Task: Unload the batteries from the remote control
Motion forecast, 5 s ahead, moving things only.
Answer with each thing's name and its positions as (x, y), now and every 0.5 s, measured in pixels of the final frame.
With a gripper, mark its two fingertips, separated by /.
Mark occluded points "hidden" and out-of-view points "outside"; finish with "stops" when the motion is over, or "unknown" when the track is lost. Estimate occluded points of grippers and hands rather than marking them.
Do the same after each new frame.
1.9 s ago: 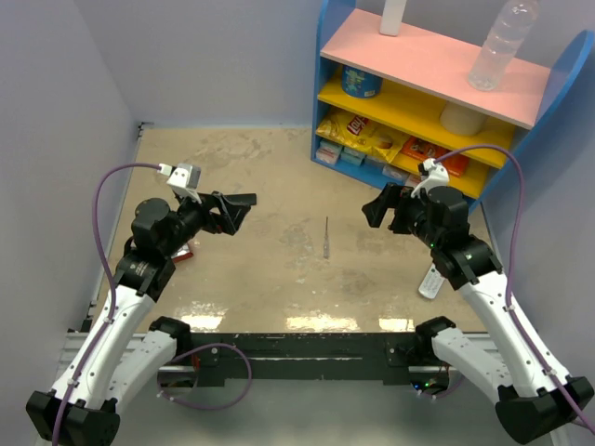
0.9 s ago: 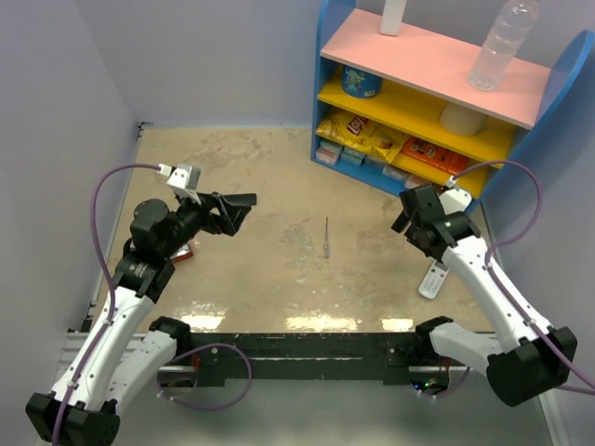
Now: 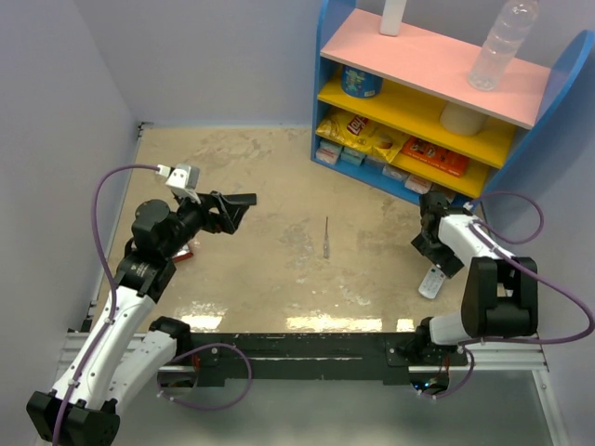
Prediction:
white remote control: (435, 276) (426, 272) (417, 269) (408, 265) (398, 264) (396, 263) (390, 259) (359, 240) (330, 237) (313, 248) (311, 249)
robot's left gripper: (220, 196)/(247, 203) (218, 197)/(246, 204) (218, 197)/(245, 204) (218, 197)/(245, 204) (218, 197)/(245, 204) (217, 197)/(245, 204) (219, 198)/(246, 205) (229, 203)/(254, 210) (277, 212)/(288, 223) (303, 220)/(310, 234) (311, 227)/(313, 234)
robot's right gripper: (427, 255)/(451, 276) (427, 256)/(448, 276) (415, 256)/(432, 270) (402, 249)/(417, 260) (387, 252)/(407, 261) (388, 254)/(405, 259) (385, 256)/(404, 261) (363, 236)/(377, 239) (315, 236)/(321, 232) (307, 246)/(311, 241) (305, 248)/(308, 242)

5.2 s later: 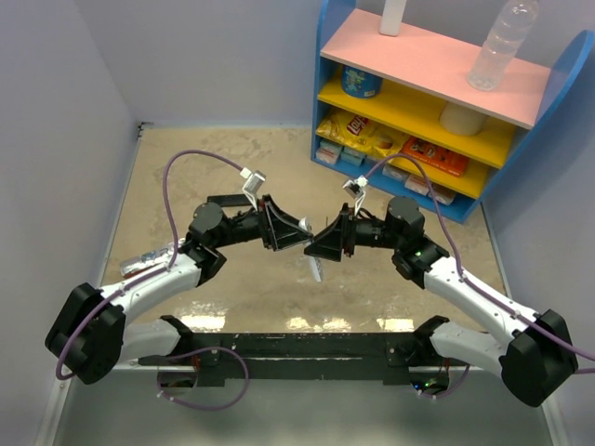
white remote control: (311, 250) (294, 246) (281, 253) (285, 263) (285, 266) (283, 266) (283, 266) hidden (283, 266) stops
white battery cover: hidden (296, 259) (280, 264) (282, 273) (283, 276) (283, 276) (283, 276) hidden hidden hidden hidden
robot's left gripper: (311, 228)/(313, 234) (290, 215)/(301, 217) (275, 240)/(290, 243) (281, 244)/(295, 248) (281, 238)/(308, 245) (233, 199)/(260, 199) (226, 227)/(252, 227) (222, 224)/(248, 224) stops
robot's right gripper: (305, 249)/(309, 242) (317, 255)/(333, 242) (325, 259)/(346, 247) (328, 259)/(351, 247) (329, 253)/(352, 241) (315, 252)/(336, 238) (280, 280)/(291, 255) (282, 286)/(288, 266) (282, 286)/(286, 269) (279, 278)/(282, 265) (280, 280)/(284, 264)

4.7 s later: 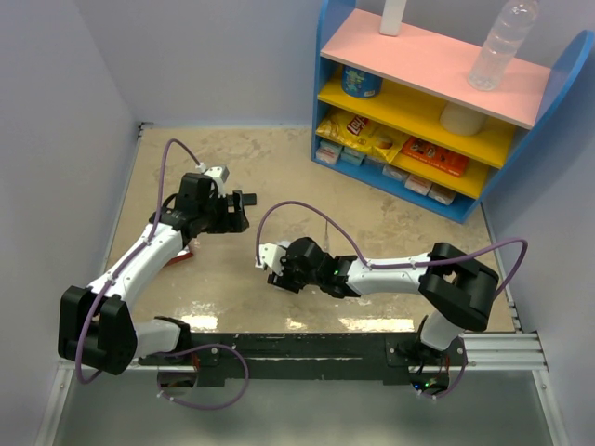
robot's left gripper: (221, 224)/(248, 224) (221, 224)/(247, 224) (221, 224)/(247, 224) (221, 224)/(247, 224) (221, 224)/(247, 224) (221, 224)/(247, 224) (221, 224)/(247, 224) (220, 225)/(246, 225) (215, 224)/(242, 223) (214, 189)/(241, 188) (227, 187)/(252, 189)
robot's right gripper: (279, 279)/(283, 264) (280, 280)/(284, 265) (281, 281)/(285, 266) (281, 280)/(284, 268) (281, 277)/(284, 267) (281, 272)/(284, 261) (283, 266)/(288, 256) (297, 267)/(306, 259) (289, 264)/(302, 256) (291, 263)/(311, 250) (301, 260)/(323, 245)

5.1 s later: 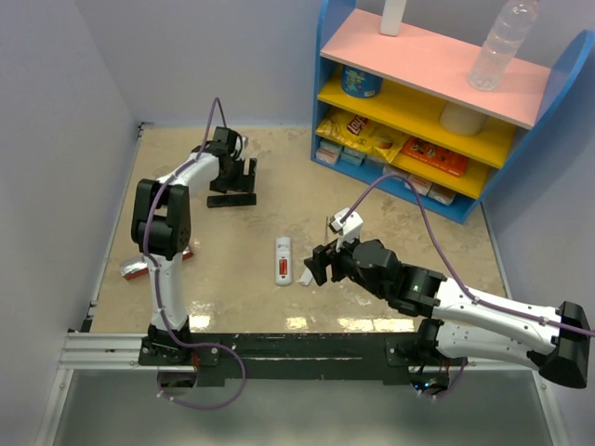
black remote control: (232, 200) (232, 204) (235, 214) (239, 212) (251, 222) (270, 233) (279, 253) (280, 260) stops
robot's left gripper: (227, 191)/(252, 193) (226, 198)/(251, 199) (226, 216)/(250, 217) (230, 219)/(242, 222) (243, 227)/(254, 229) (265, 239)/(273, 239) (274, 261)/(280, 260) (277, 270)/(281, 269) stops
robot's right gripper: (305, 260)/(327, 245) (307, 261)/(329, 246) (309, 263)/(331, 247) (310, 263)/(332, 248) (315, 252)/(338, 238) (299, 231)/(319, 206) (299, 243)/(304, 216) (296, 255)/(294, 231) (289, 259)/(285, 238) (293, 256)/(291, 248) (293, 254)/(291, 244)

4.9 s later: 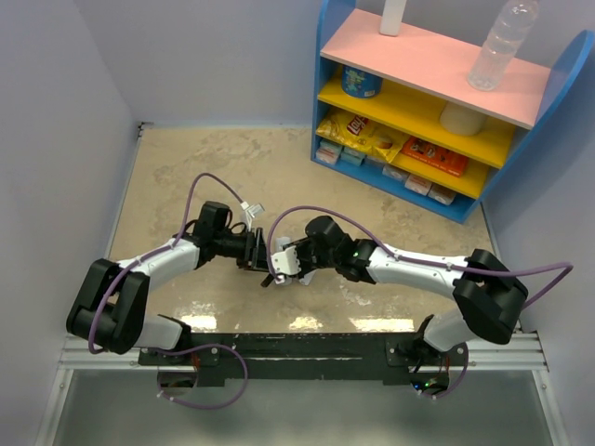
black remote control: (280, 264) (279, 268) (274, 262) (270, 252) (268, 254) (267, 260) (267, 261) (268, 256) (253, 258) (245, 254) (249, 258)
robot's left gripper: (276, 271)/(281, 271) (275, 276)/(281, 275) (267, 268)/(274, 267) (260, 258)/(268, 257) (263, 260)/(270, 259) (262, 267)/(268, 266) (262, 266)/(269, 265) (260, 258)/(267, 257) (229, 188)/(254, 185) (179, 202)/(210, 191) (191, 222)/(219, 213)
robot's right gripper: (293, 255)/(291, 245) (301, 245)/(300, 233) (302, 243)/(302, 231) (289, 234)/(294, 225) (281, 232)/(287, 220) (285, 254)/(282, 237) (268, 267)/(263, 255) (267, 259)/(267, 258) (254, 262)/(254, 260) (239, 253)/(240, 252) (246, 255)/(248, 255)

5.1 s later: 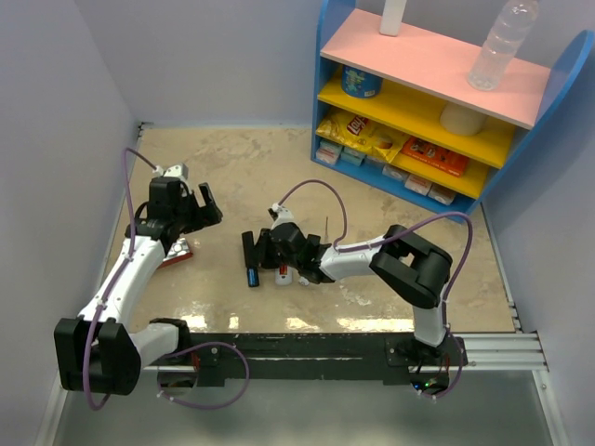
thin clear-handled screwdriver: (326, 238) (326, 238) hidden (326, 238) (326, 238) hidden hidden (297, 220) (289, 218) (288, 224) (290, 225)
robot's left gripper: (192, 222)/(220, 214) (196, 222)/(223, 214) (201, 221)/(228, 215) (203, 221)/(229, 215) (203, 221)/(229, 215) (204, 221)/(229, 215) (220, 221)/(243, 219) (252, 228)/(269, 229) (274, 230)/(287, 228) (287, 237)/(295, 234) (286, 240)/(296, 234)
robot's right gripper: (247, 257)/(250, 257) (257, 252)/(268, 252) (309, 223)/(321, 223) (324, 236)/(334, 235) (326, 243)/(334, 243) (327, 244)/(332, 243) (327, 237)/(327, 237) (301, 230)/(301, 230) (295, 232)/(295, 232) (295, 238)/(295, 238) (297, 239)/(298, 239)

